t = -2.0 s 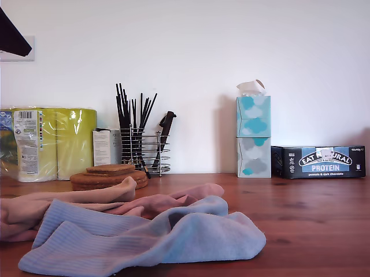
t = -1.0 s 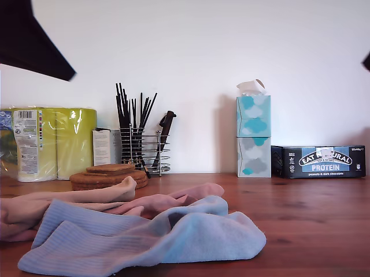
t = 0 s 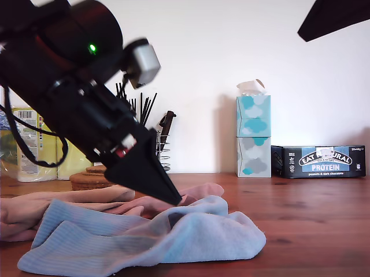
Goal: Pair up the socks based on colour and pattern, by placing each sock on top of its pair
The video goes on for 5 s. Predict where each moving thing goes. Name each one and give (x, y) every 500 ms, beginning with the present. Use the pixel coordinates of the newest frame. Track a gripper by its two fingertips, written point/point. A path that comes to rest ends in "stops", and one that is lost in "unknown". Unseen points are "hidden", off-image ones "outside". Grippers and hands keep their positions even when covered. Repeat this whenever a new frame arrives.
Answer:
light blue sock: (155, 245) (166, 251) (187, 257) (195, 259) (201, 260) (224, 260) (232, 245) (237, 246) stops
light blue sock: (127, 224) (127, 224) (127, 224) (127, 224) (127, 224) (126, 224) (120, 225) (125, 227) stops
left gripper: (179, 201)/(176, 203) (195, 245)/(192, 245) (240, 230)/(238, 231) (253, 198)/(250, 199) (243, 236)/(239, 238) (272, 259)/(268, 260) (256, 224)/(252, 226) (266, 158)/(262, 159) (201, 114)/(197, 116) (90, 57)/(86, 60) (57, 52)/(52, 56)
right gripper: (299, 33)/(305, 40) (323, 7)/(330, 13) (334, 2)/(341, 8) (337, 2)/(344, 8) (338, 3)/(345, 9) (342, 4)/(349, 10) (360, 4)/(368, 10) outside (338, 55)/(347, 61) (292, 155)/(309, 160) (248, 186)/(280, 191)

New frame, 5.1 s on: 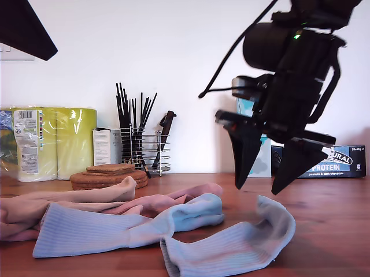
light blue sock: (237, 246) (244, 241) (261, 230) (285, 216) (279, 226) stops
left gripper: (54, 54)/(49, 58) (54, 55)/(48, 59) (53, 56)/(47, 60) (56, 53)/(49, 58) (61, 48)/(55, 53) (61, 60)/(55, 64) (55, 91)/(50, 94) (45, 133)/(40, 137) (47, 182)/(33, 187) (62, 222)/(33, 233) (69, 227)/(46, 232)
right gripper: (239, 188)/(275, 193) (250, 209)/(272, 210) (252, 199)/(255, 201) (255, 179)/(258, 181) (247, 192)/(251, 194) (248, 146)/(253, 149) (266, 85)/(272, 89) (295, 28)/(301, 34) outside outside outside

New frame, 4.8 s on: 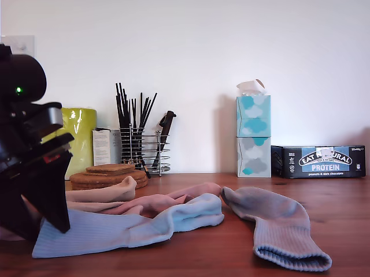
light blue sock: (279, 226) (279, 226) (280, 227) (281, 227) (281, 227) (281, 227) (281, 227) (282, 227) (282, 227) (289, 230) (306, 237)
light blue sock: (125, 227) (132, 225) (166, 180) (199, 136) (201, 128) (201, 120) (204, 118) (232, 118) (244, 102) (255, 107) (271, 150)
left gripper: (66, 230)/(36, 241) (74, 222)/(60, 218) (126, 143)/(118, 145) (179, 64)/(176, 72) (186, 52)/(184, 62) (191, 41)/(189, 52) (191, 40)/(190, 54) (135, 57)/(132, 65) (121, 66)/(117, 71) stops
right gripper: outside outside outside (206, 43)/(215, 45) (191, 54)/(195, 55) (196, 66)/(202, 63) (199, 63)/(203, 63) (223, 67)/(227, 68) (239, 58)/(243, 59) (257, 74)/(261, 75) (279, 133)/(284, 132)

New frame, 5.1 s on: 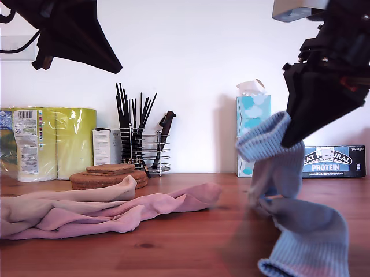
light blue sock: (275, 159) (298, 227) stops
pink frilled sock: (72, 226) (72, 226) (72, 226) (72, 226) (72, 226) (72, 226) (72, 226) (72, 226) (72, 227) (81, 226) (80, 226)
pink frilled sock: (155, 205) (155, 205) (155, 205) (155, 205) (155, 205) (155, 205) (155, 205) (154, 205) (155, 205) (164, 205) (164, 205)
beige sock: (61, 198) (61, 198) (61, 198) (61, 198) (61, 198) (61, 198) (61, 198) (60, 198) (62, 199) (73, 192) (79, 180)
beige sock: (52, 211) (52, 211) (52, 211) (52, 211) (52, 211) (52, 211) (52, 211) (52, 211) (52, 212) (59, 210) (61, 208)
left gripper: (121, 68)/(116, 72) (123, 66)/(118, 71) (123, 66)/(118, 71) (86, 60)/(82, 64) (54, 63)/(50, 67) (51, 109)/(47, 112) (86, 168)/(82, 171) (80, 208)/(75, 207) (77, 206)/(74, 200) (92, 179)/(89, 181) (92, 162)/(90, 163)
right gripper: (284, 145)/(288, 143) (301, 184)/(320, 192) (295, 147)/(303, 151) (310, 86)/(315, 89) (324, 42)/(329, 45) (337, 60)/(343, 65) (336, 66)/(343, 71) (335, 70)/(341, 75) (332, 66)/(338, 72) stops

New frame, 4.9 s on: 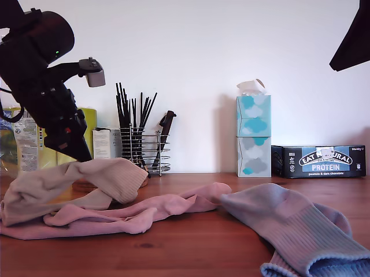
pink frilled sock: (80, 226) (80, 226) (80, 226) (80, 226) (97, 207) (126, 175) (154, 143) (189, 109) (219, 81) (208, 98) (200, 108)
pink frilled sock: (164, 205) (164, 205) (164, 205) (164, 205) (162, 207) (158, 210) (155, 213) stops
beige sock: (76, 180) (88, 179) (87, 191) (87, 193) (85, 194) (82, 197) (79, 199) stops
beige sock: (61, 208) (61, 208) (62, 209) (62, 209) (64, 212) (66, 217) (67, 221) stops
left gripper: (91, 162)/(88, 163) (97, 162)/(94, 163) (97, 187)/(93, 188) (88, 206)/(91, 197) (106, 190)/(106, 177) (141, 150)/(132, 141) (177, 110)/(157, 105) (208, 66)/(187, 68) (233, 28)/(212, 36) (212, 49)/(193, 60) (182, 75)/(170, 87)
right gripper: (331, 65)/(336, 70) (328, 63)/(334, 69) (325, 62)/(331, 68) (324, 61)/(330, 68) (318, 56)/(324, 63) (310, 47)/(316, 55) (302, 38)/(307, 46) (267, 35)/(278, 49) (223, 46)/(241, 62) (214, 62)/(226, 68) (205, 63)/(212, 67)

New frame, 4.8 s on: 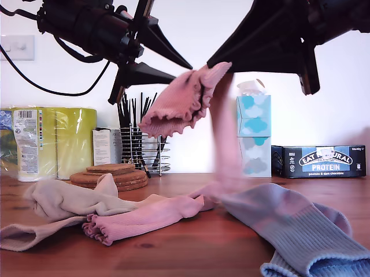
pink frilled sock: (202, 113) (197, 102) (187, 152) (189, 242) (208, 249) stops
left gripper: (192, 68)/(178, 80) (168, 86)/(157, 98) (153, 96)/(144, 109) (151, 97)/(143, 110) (150, 99)/(141, 112) (136, 112)/(131, 119) (104, 90)/(101, 93) (72, 89)/(67, 94) (57, 106)/(51, 112) (59, 104)/(53, 110) (60, 103)/(54, 109)
right gripper: (208, 64)/(216, 68) (199, 61)/(206, 64) (189, 115)/(196, 116) (190, 206)/(205, 211) (212, 212)/(235, 227) (230, 190)/(243, 199) (225, 160)/(231, 164) (223, 167)/(228, 171) (215, 199)/(220, 203) (200, 236)/(205, 241) (200, 255)/(204, 259)

